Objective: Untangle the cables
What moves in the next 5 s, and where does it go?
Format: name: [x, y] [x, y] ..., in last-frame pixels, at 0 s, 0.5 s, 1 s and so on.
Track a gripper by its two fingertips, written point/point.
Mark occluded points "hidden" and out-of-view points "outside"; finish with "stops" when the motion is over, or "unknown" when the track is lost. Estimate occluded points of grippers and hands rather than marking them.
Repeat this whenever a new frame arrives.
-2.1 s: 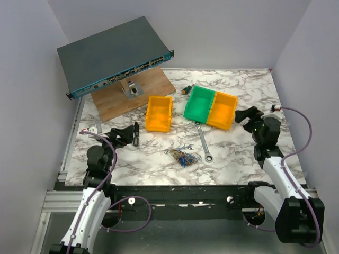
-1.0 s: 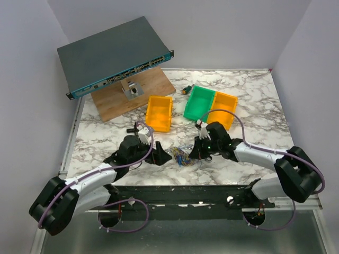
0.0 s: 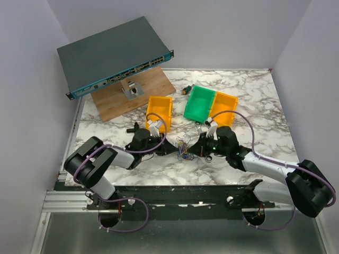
dark purple cable: [184, 148] [182, 144] [177, 141] [220, 140] [176, 139] [164, 160] stops
blue cable: [184, 152] [179, 146] [175, 142] [221, 140] [173, 144] [161, 160] [161, 160] [161, 160] [161, 160] [160, 159] [158, 160]
yellow cable: [183, 149] [184, 143] [185, 140] [222, 139] [174, 135] [161, 158] stops
robot's left gripper: [178, 148]/[178, 148] [161, 137]/[161, 137] [140, 136]/[140, 136] [141, 137]/[141, 137] [148, 133]/[161, 138] [151, 135]/[163, 140] [153, 142]/[165, 145] [153, 145]/[165, 147] [153, 145]/[164, 147] [151, 146]/[163, 148] [146, 146]/[158, 146]
robot's right gripper: [188, 150]/[188, 150] [209, 141]/[209, 141] [223, 138]/[223, 138] [235, 132]/[235, 132] [190, 123]/[192, 122] [189, 137]/[201, 136] [184, 150]/[194, 147] [176, 161]/[184, 157] [178, 147]/[178, 147] [174, 130]/[182, 128] [164, 162]/[172, 157]

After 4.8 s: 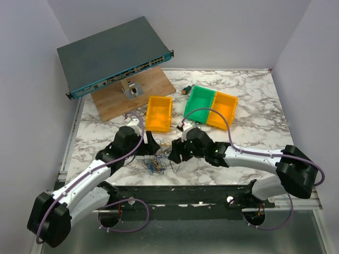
dark purple cable: [163, 160] [160, 159] [162, 157] [163, 154] [154, 146] [162, 147] [169, 148] [173, 144] [178, 142] [182, 141] [182, 144]
blue cable: [159, 160] [157, 160] [161, 157] [165, 154] [159, 147] [164, 149] [169, 151] [161, 145] [157, 143] [149, 144] [151, 147]
yellow cable: [159, 158] [158, 159] [160, 155] [162, 152] [152, 144] [160, 147] [168, 151] [157, 144] [150, 141] [143, 141] [150, 147]
robot's left gripper: [148, 146]/[160, 146] [145, 151]/[156, 150] [151, 158]/[156, 157] [160, 153]/[160, 153] [145, 141]/[145, 141] [155, 144]/[155, 144] [165, 145]/[165, 145] [159, 141]/[159, 141] [139, 138]/[139, 138] [127, 137]/[127, 137] [130, 137]/[132, 137]
robot's right gripper: [169, 156]/[177, 151] [162, 165]/[167, 162] [164, 162]/[164, 162] [168, 160]/[168, 160] [211, 135]/[211, 136] [186, 144]/[196, 141] [167, 165]/[172, 158] [184, 143]/[184, 143] [236, 137]/[236, 137] [248, 134]/[248, 134] [232, 130]/[232, 130]

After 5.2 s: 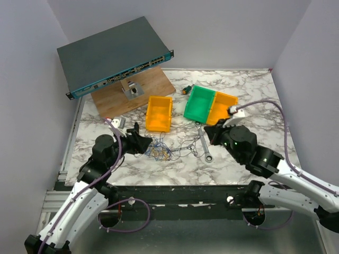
dark purple cable: [182, 148] [176, 144] [175, 143] [172, 140] [171, 140] [172, 138] [172, 135] [179, 137] [185, 138] stops
robot's left gripper: [140, 137]/[152, 138] [167, 129]/[176, 137] [180, 127]/[180, 127] [177, 123]/[177, 123] [176, 124]/[176, 124] [174, 122]/[174, 122] [163, 117]/[163, 117] [136, 121]/[136, 121] [133, 115]/[133, 115] [168, 125]/[177, 129] [186, 128]/[193, 133]
robot's right gripper: [206, 126]/[206, 126] [184, 122]/[184, 122] [182, 123]/[182, 123] [185, 137]/[197, 132] [175, 138]/[185, 131] [171, 139]/[179, 133] [179, 136]/[179, 136] [203, 127]/[203, 127] [217, 127]/[218, 128] [209, 123]/[209, 123] [207, 121]/[207, 121]

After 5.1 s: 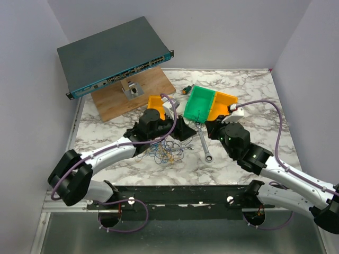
dark purple cable: [184, 138] [183, 138] [179, 136] [173, 132] [166, 134] [156, 137] [148, 136] [143, 133] [143, 128] [149, 120] [158, 115]
blue cable: [163, 150] [163, 150] [161, 149] [158, 149] [155, 151] [153, 154] stops
yellow cable: [160, 151] [160, 151] [159, 151] [157, 151] [152, 153] [147, 156] stops
robot's left gripper: [189, 127]/[196, 131] [201, 121]/[201, 121] [176, 114]/[176, 114] [144, 113]/[144, 113] [104, 97]/[104, 97] [85, 104]/[85, 104] [108, 104]/[108, 104] [104, 93]/[104, 93] [102, 91]/[102, 91] [137, 110]/[137, 110] [149, 114]/[149, 114]
robot's right gripper: [207, 121]/[207, 121] [207, 121]/[207, 121] [223, 125]/[223, 125] [233, 127]/[233, 127] [246, 129]/[246, 129] [247, 125]/[249, 127] [186, 137]/[198, 132] [147, 152]/[153, 141] [146, 142]/[147, 142] [151, 104]/[151, 104] [159, 107]/[159, 107]

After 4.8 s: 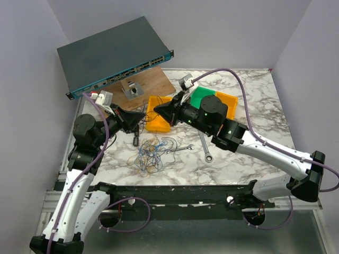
dark purple cable: [151, 114] [169, 114] [191, 106] [201, 107] [210, 107] [218, 109] [221, 112] [222, 113] [222, 113] [223, 112] [224, 111]
robot's left gripper: [145, 113]/[145, 113] [165, 111]/[165, 111] [196, 95]/[196, 95] [225, 92]/[225, 92] [223, 100]/[225, 100] [208, 96]/[217, 98] [175, 117]/[188, 120] [153, 127]/[169, 129] [147, 129]/[164, 131] stops
robot's right gripper: [155, 108]/[155, 108] [175, 97]/[175, 97] [205, 87]/[205, 87] [228, 86]/[228, 86] [229, 93]/[229, 93] [226, 96]/[226, 96] [219, 107]/[226, 109] [217, 96]/[228, 100] [223, 105]/[234, 110] [226, 104]/[236, 109] [240, 107]/[247, 115]

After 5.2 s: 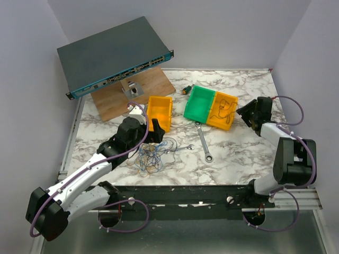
robot's left gripper: [147, 129]/[164, 131] [147, 129]/[164, 131] [147, 129]/[164, 131] [147, 129]/[164, 131] [148, 130]/[165, 132] [148, 130]/[165, 132] [144, 135]/[161, 135] [148, 142]/[163, 144] [147, 146]/[162, 148] [137, 149]/[153, 147] [137, 145]/[151, 144]
robot's right gripper: [237, 110]/[242, 117] [238, 106]/[240, 112] [237, 113]/[238, 116] [241, 107]/[241, 107] [227, 106]/[227, 106] [221, 108]/[226, 111] [221, 101]/[236, 110] [192, 128]/[205, 129] [173, 146]/[183, 143] [170, 139]/[170, 139] [178, 112]/[178, 112]

